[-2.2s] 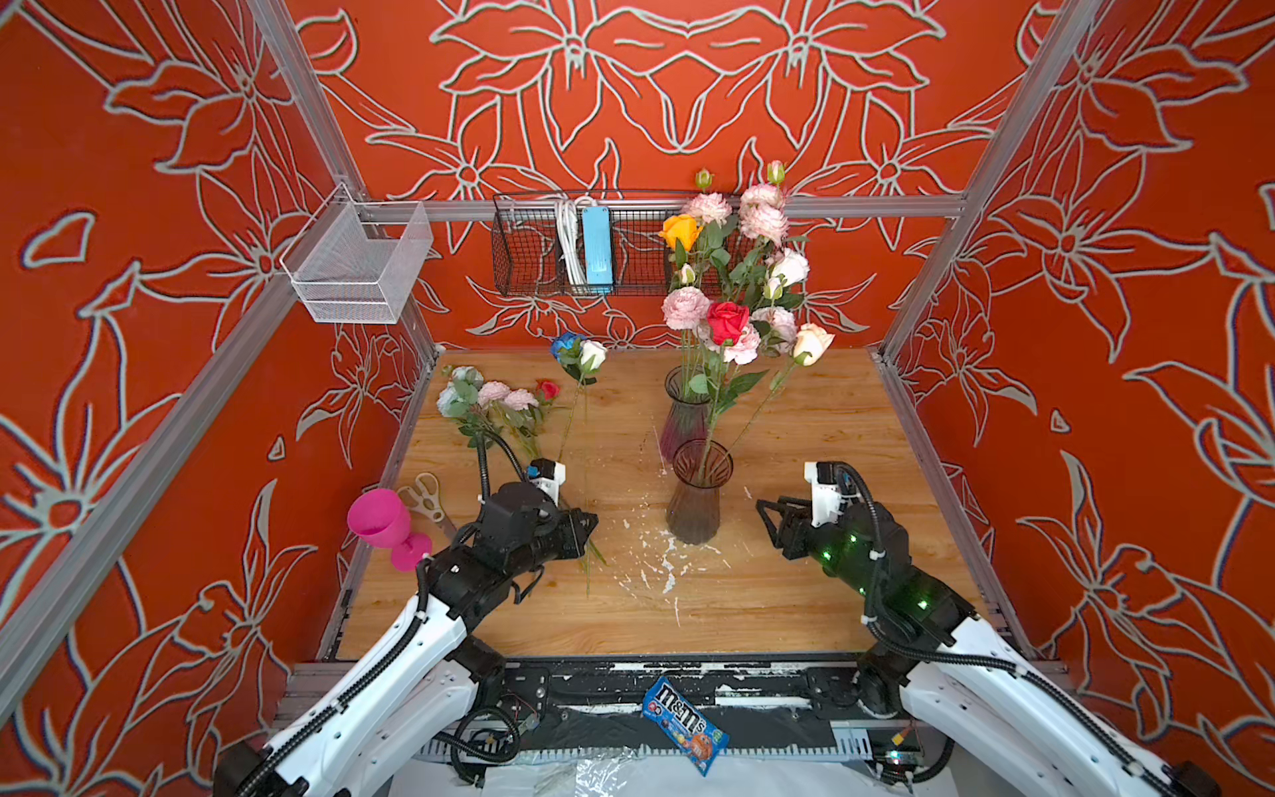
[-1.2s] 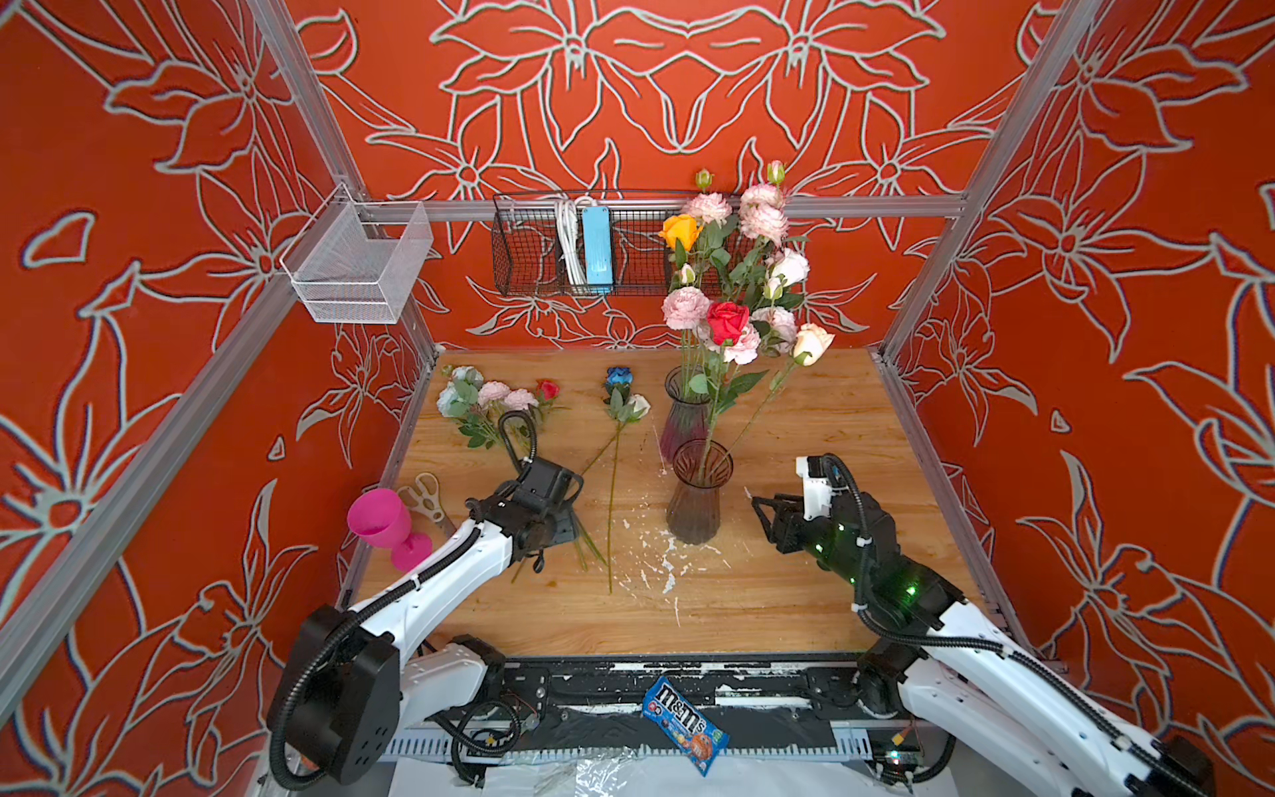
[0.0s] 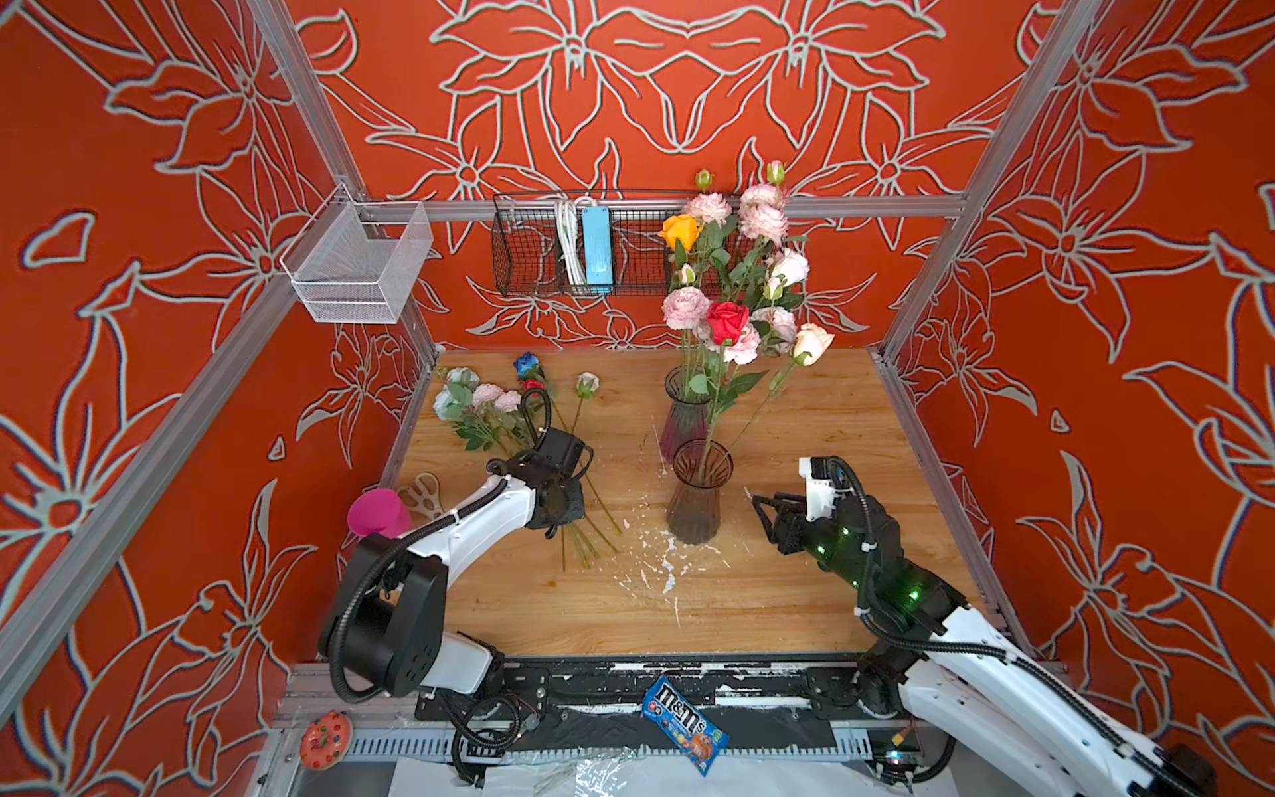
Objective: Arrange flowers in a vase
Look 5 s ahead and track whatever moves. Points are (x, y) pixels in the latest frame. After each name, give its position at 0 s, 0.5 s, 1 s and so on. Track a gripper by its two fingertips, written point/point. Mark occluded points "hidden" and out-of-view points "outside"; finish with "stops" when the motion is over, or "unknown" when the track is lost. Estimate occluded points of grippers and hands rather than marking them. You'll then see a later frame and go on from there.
white rose: (570, 462) (578, 433) (578, 418) (670, 371) (744, 388) (765, 377) (847, 332) (811, 325) (742, 403) stops
robot's left gripper: (562, 511)/(563, 511) (572, 508)/(573, 507) (586, 528)/(587, 528) (651, 487)/(652, 488) (690, 500)/(691, 501) (691, 494)/(697, 502) (602, 480)/(638, 497) (562, 491)/(600, 500) (571, 492)/(612, 500) (571, 477)/(616, 477) (531, 481)/(559, 466)
robot's right gripper: (754, 497)/(772, 494) (759, 496)/(778, 493) (750, 481)/(771, 477) (733, 431)/(747, 415) (719, 418)/(724, 409) (726, 413)/(726, 413) (787, 375)/(787, 375) (774, 354)/(775, 353) (728, 413)/(743, 408) (761, 439)/(782, 431) (776, 486)/(794, 480)

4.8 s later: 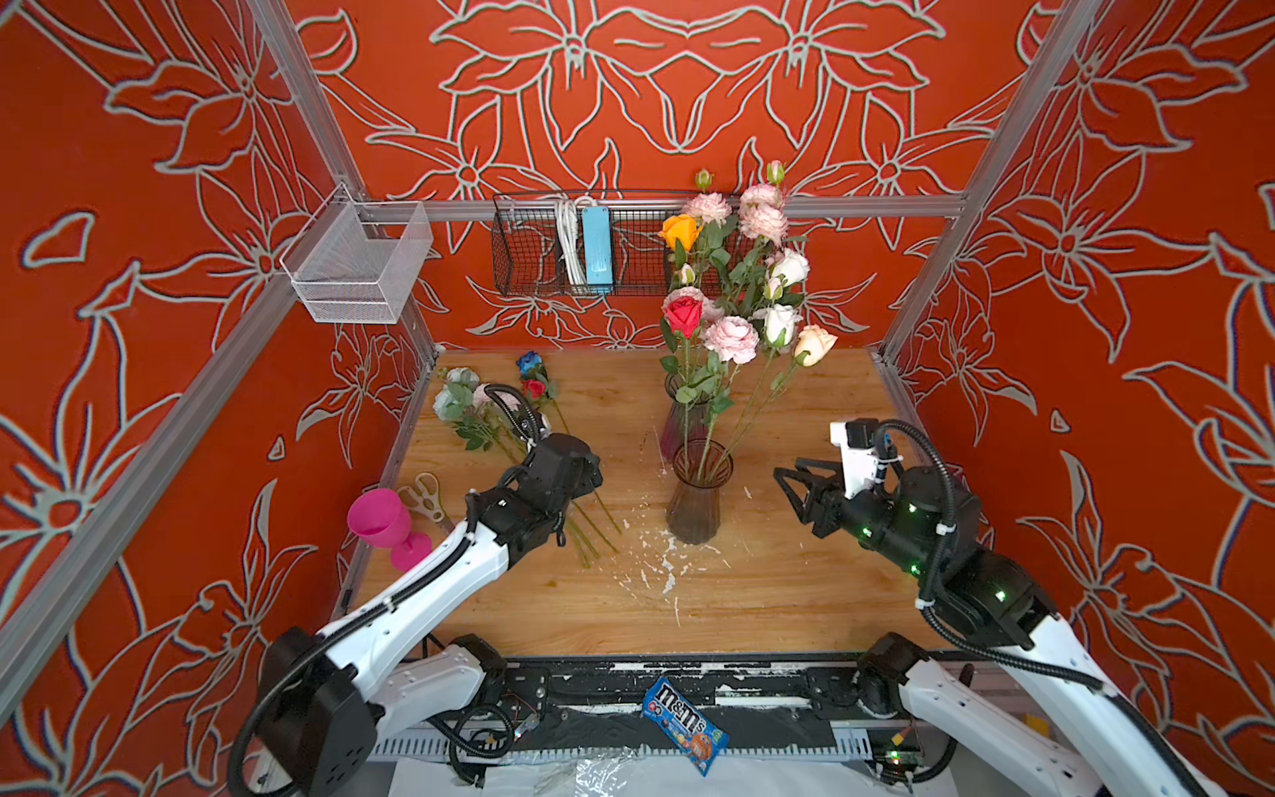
blue rose: (562, 426) (562, 426) (562, 426) (562, 426) (568, 426) (592, 424) stops
red rose: (552, 458) (552, 458) (552, 458) (552, 458) (554, 453) (567, 433) (582, 434) (641, 421) (695, 410) (708, 405) (725, 380)
robot's left gripper: (548, 468)/(588, 453) (534, 499)/(551, 489) (546, 453)/(562, 445) (541, 469)/(555, 462) (547, 469)/(549, 469) (560, 432)/(562, 431) (570, 473)/(571, 472) (625, 472)/(626, 473) (679, 457)/(680, 458) (680, 458)/(682, 460) (620, 455)/(654, 476)
robot's right gripper: (773, 470)/(792, 462) (770, 487)/(788, 482) (765, 485)/(783, 480) (764, 486)/(782, 481) (765, 485)/(783, 480) (762, 485)/(780, 480) (762, 474)/(780, 468) (720, 448)/(731, 437) (674, 444)/(682, 432) (672, 429)/(673, 428) (699, 393)/(700, 392)

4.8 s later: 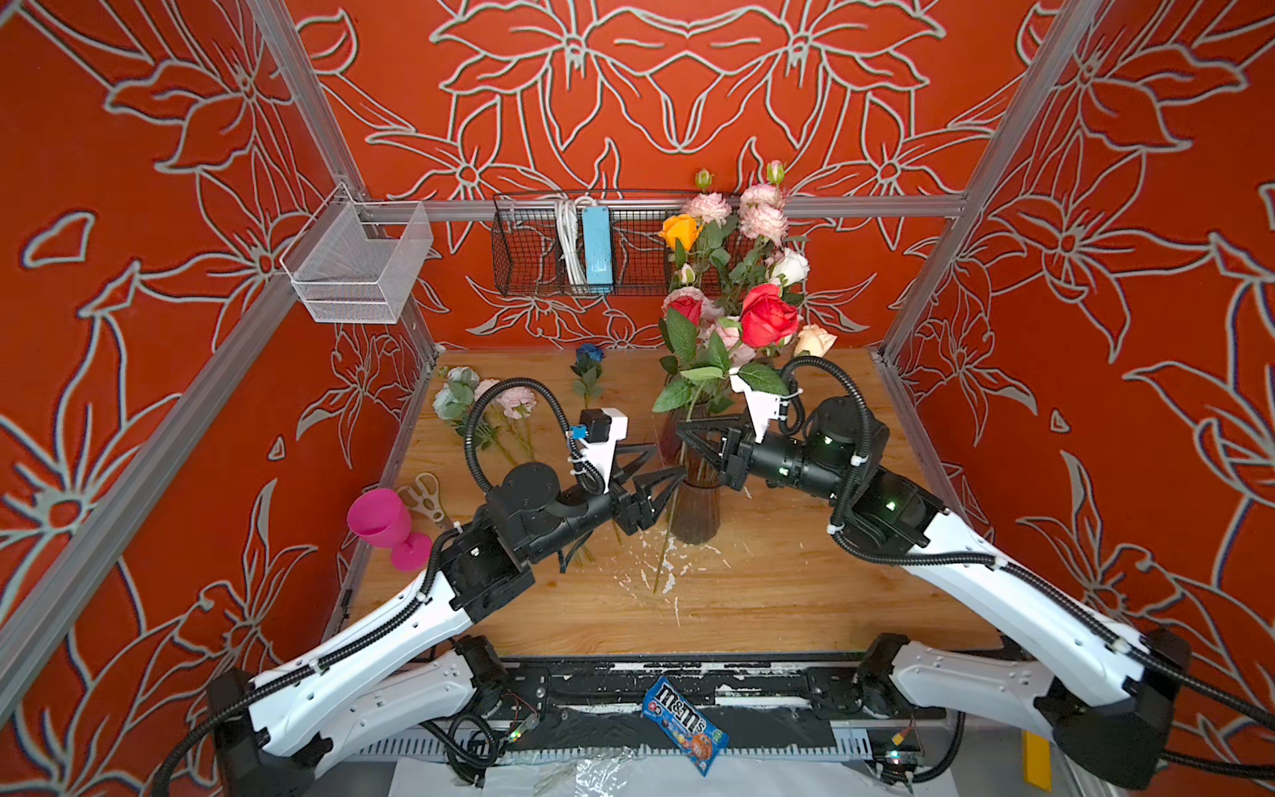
red rose: (707, 400) (753, 350) (746, 363) (703, 408) stops
pink two-bloom flower stem: (532, 454) (532, 454) (532, 454) (532, 454) (532, 454) (532, 454) (536, 450) (539, 427) (554, 393) (640, 370) (741, 367)
robot's left gripper: (657, 448)/(685, 471) (585, 458)/(621, 475) (566, 480)/(603, 489) (572, 482)/(611, 490) (548, 467)/(591, 455) (526, 478)/(546, 466) (541, 479)/(546, 477) (557, 449)/(559, 448) (558, 457)/(560, 456) (622, 450)/(625, 451) (693, 478)/(695, 480)
robot's right gripper: (677, 424)/(678, 423) (772, 322)/(774, 322) (720, 346)/(721, 346) (715, 403)/(739, 394) (759, 441)/(784, 432) (772, 476)/(794, 468) (777, 482)/(799, 474) (779, 481)/(801, 473) (771, 480)/(794, 472) (745, 459)/(769, 439) (692, 450)/(702, 430)

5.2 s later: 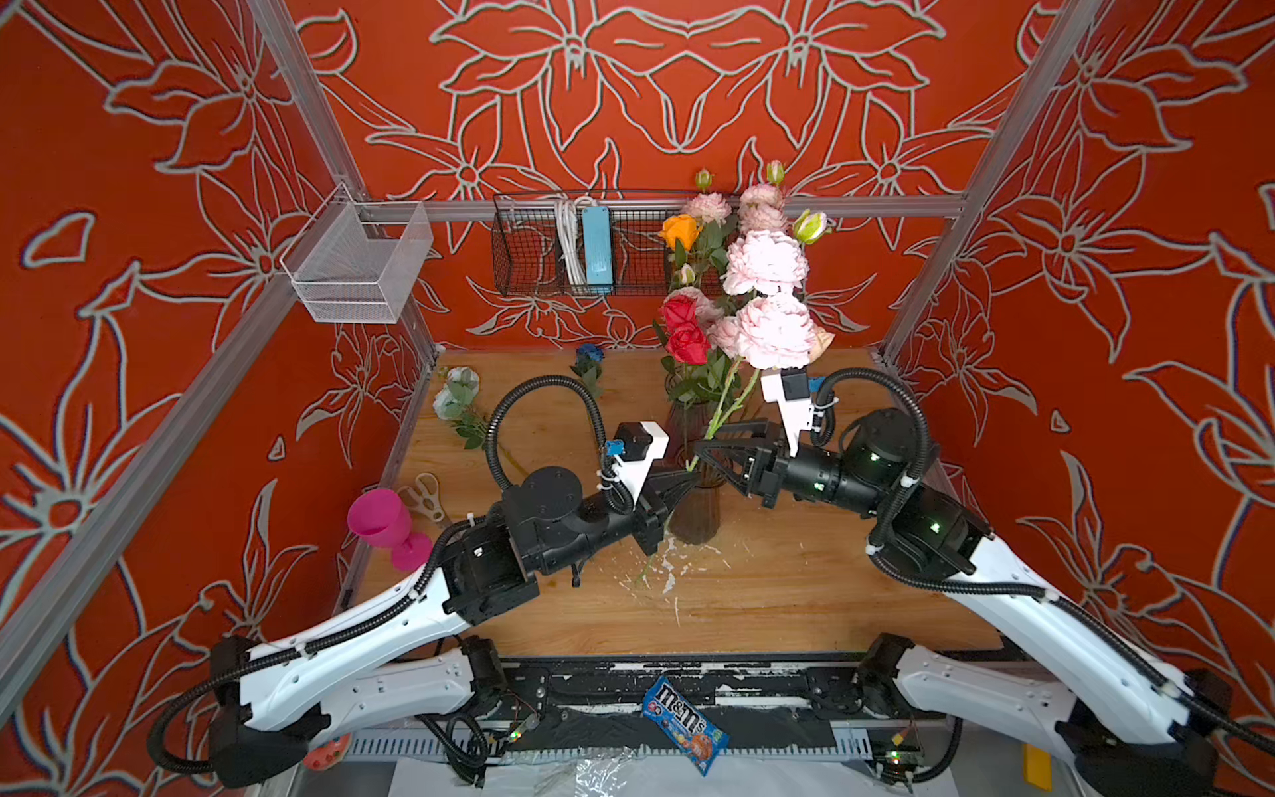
pink two-bloom flower stem: (745, 363) (751, 361) (901, 275) (783, 305) (741, 356) (706, 392) (685, 396) (653, 421) (637, 425) (637, 417) (637, 414)
pale blue flower stem: (496, 444) (496, 444) (496, 444) (496, 444) (496, 444) (496, 444) (496, 444) (496, 444) (499, 411) (510, 301) (571, 241)
robot's left gripper: (698, 474)/(700, 476) (683, 454)/(713, 486) (587, 467)/(628, 482) (574, 474)/(616, 485) (581, 476)/(627, 486) (542, 477)/(587, 465) (520, 497)/(552, 475) (534, 510)/(550, 500) (539, 480)/(541, 479) (540, 453)/(542, 453) (574, 473)/(575, 474)
robot's right gripper: (695, 443)/(700, 430) (702, 432)/(703, 431) (791, 350)/(794, 349) (721, 383)/(723, 382) (716, 405)/(737, 399) (746, 420)/(766, 412) (777, 469)/(798, 460) (782, 475)/(806, 466) (778, 474)/(801, 465) (773, 469)/(799, 457) (749, 446)/(773, 428)

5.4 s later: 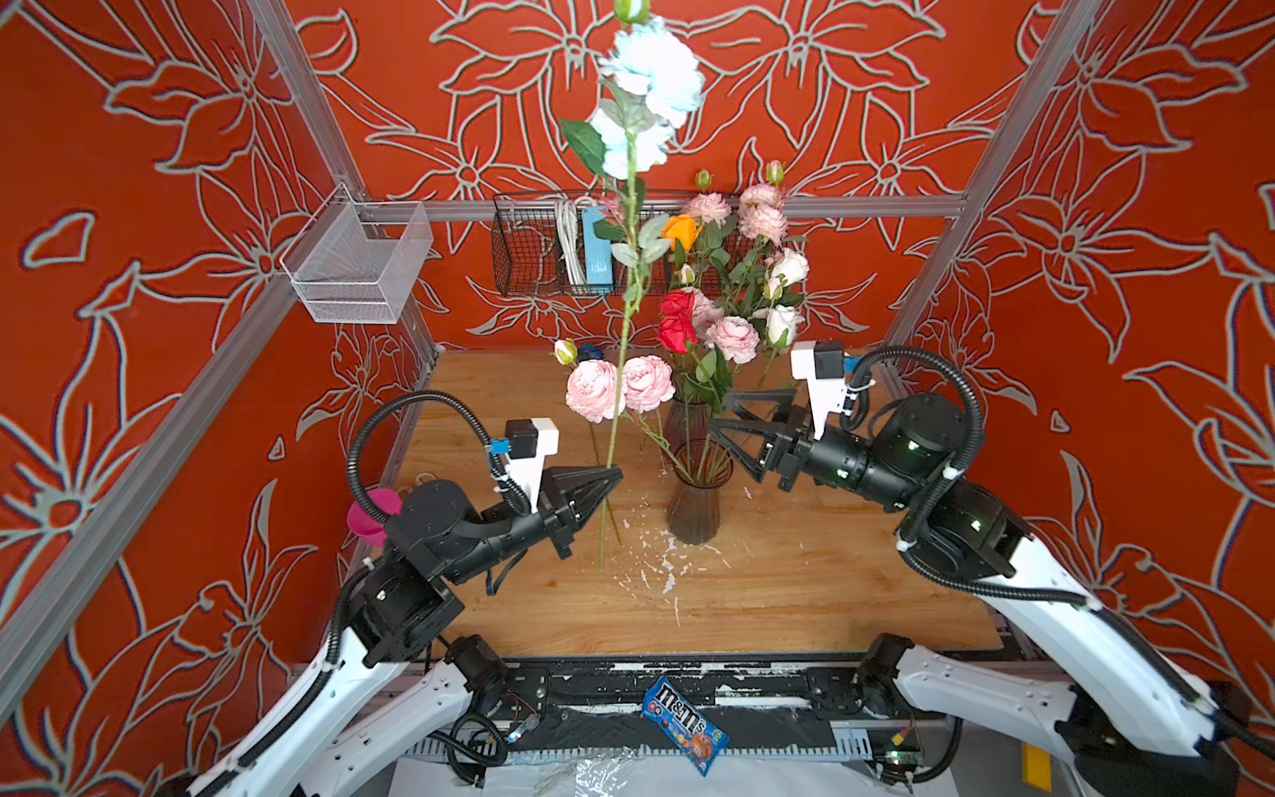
blue rose: (592, 424) (592, 424) (592, 424) (592, 424) (592, 424) (592, 424) (592, 424) (592, 424) (576, 427) (489, 396) (489, 300)
pale blue flower stem: (634, 215) (742, 223) (838, 211) (821, 231) (742, 295) (735, 339) stops
robot's left gripper: (621, 472)/(623, 473) (667, 476)/(668, 478) (654, 450)/(682, 486) (566, 480)/(604, 500) (571, 488)/(613, 497) (578, 488)/(625, 491) (573, 493)/(611, 484) (596, 489)/(609, 487) (588, 492)/(589, 492) (530, 486)/(531, 485) (533, 460)/(535, 460)
robot's right gripper: (711, 421)/(724, 397) (678, 391)/(680, 380) (694, 386)/(694, 385) (767, 341)/(768, 341) (720, 382)/(721, 381) (719, 400)/(739, 393) (756, 415)/(779, 406) (787, 468)/(811, 461) (795, 473)/(818, 467) (788, 471)/(812, 464) (781, 457)/(806, 448)

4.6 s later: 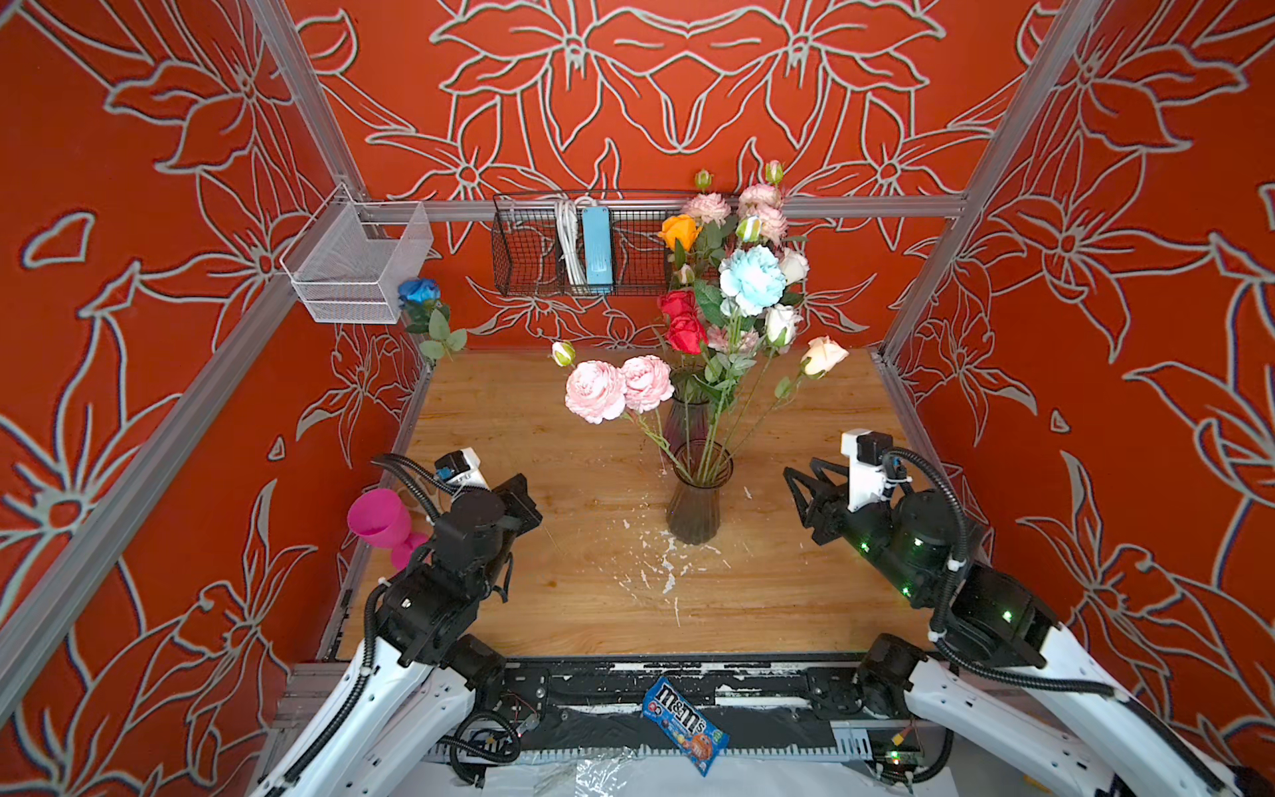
blue rose: (460, 385) (500, 269) (558, 196) (696, 215) (751, 234) (779, 241) (821, 257) (721, 319) (683, 389) stops
robot's left gripper: (522, 478)/(523, 477) (534, 448)/(535, 448) (571, 424)/(572, 425) (671, 451)/(672, 452) (681, 451)/(682, 452) (659, 440)/(690, 478) (582, 476)/(618, 505) (573, 480)/(611, 503) (576, 479)/(617, 500) (546, 472)/(599, 481) (518, 449)/(580, 450)
robot's right gripper: (785, 468)/(809, 461) (777, 450)/(804, 438) (729, 427)/(748, 406) (696, 391)/(708, 368) (697, 375)/(698, 374) (705, 381)/(705, 380) (751, 369)/(751, 369) (718, 392)/(718, 392) (705, 435)/(720, 426) (749, 455)/(783, 440) (824, 468)/(887, 469)

